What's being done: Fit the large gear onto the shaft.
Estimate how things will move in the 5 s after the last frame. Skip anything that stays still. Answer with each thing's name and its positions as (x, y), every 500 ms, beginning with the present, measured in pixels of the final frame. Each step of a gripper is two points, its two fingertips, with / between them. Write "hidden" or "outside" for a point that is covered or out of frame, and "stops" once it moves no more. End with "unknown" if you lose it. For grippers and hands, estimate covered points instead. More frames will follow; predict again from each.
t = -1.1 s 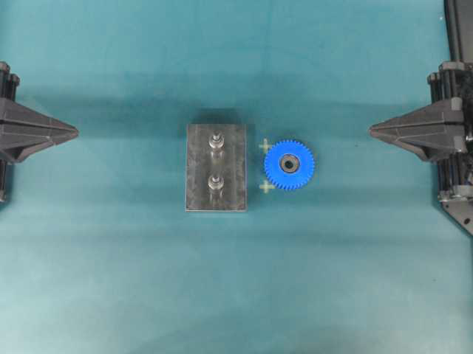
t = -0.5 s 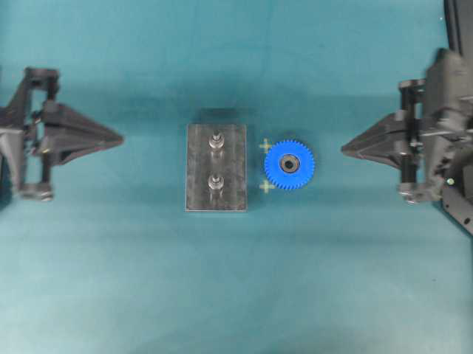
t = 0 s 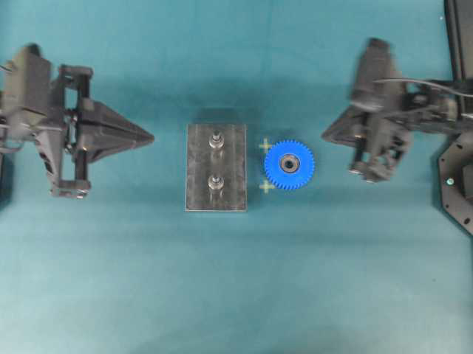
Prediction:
large blue gear: (289, 164) (289, 164) (289, 164) (289, 164) (289, 164) (289, 164) (289, 164) (289, 164) (289, 164) (288, 162) (277, 142)
robot's left gripper: (158, 141)/(158, 143) (160, 153)/(160, 155) (161, 154)/(161, 156) (161, 154)/(161, 155) (163, 156)/(163, 158) stops
robot's right gripper: (326, 135)/(326, 135) (292, 149)/(299, 126) (287, 158)/(297, 123) (288, 160)/(298, 125) (288, 166)/(297, 131) (292, 168)/(302, 131) (292, 165)/(302, 127) (290, 161)/(302, 123) (288, 161)/(299, 125) (290, 155)/(298, 131) (283, 137)/(291, 116)

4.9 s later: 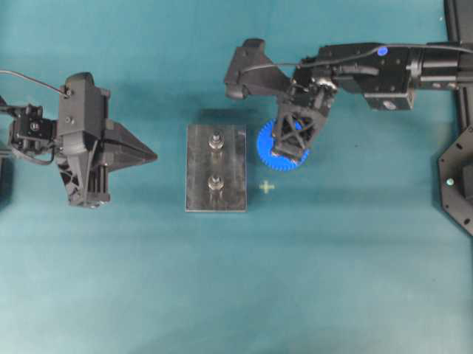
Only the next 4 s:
large blue gear: (282, 145) (239, 124) (219, 133) (218, 135) stops
robot's left gripper: (163, 158)/(163, 159) (164, 158)/(164, 159) (164, 161)/(164, 162) (162, 163)/(162, 165) (159, 164)/(159, 165) (156, 169)/(156, 170) (152, 168)/(152, 170) stops
robot's right gripper: (285, 139)/(292, 118) (243, 117)/(251, 94) (220, 127)/(227, 105) (218, 129)/(225, 107) (219, 128)/(226, 106) (215, 130)/(223, 103) (214, 130)/(223, 101) (196, 150)/(204, 119) (200, 140)/(208, 110)

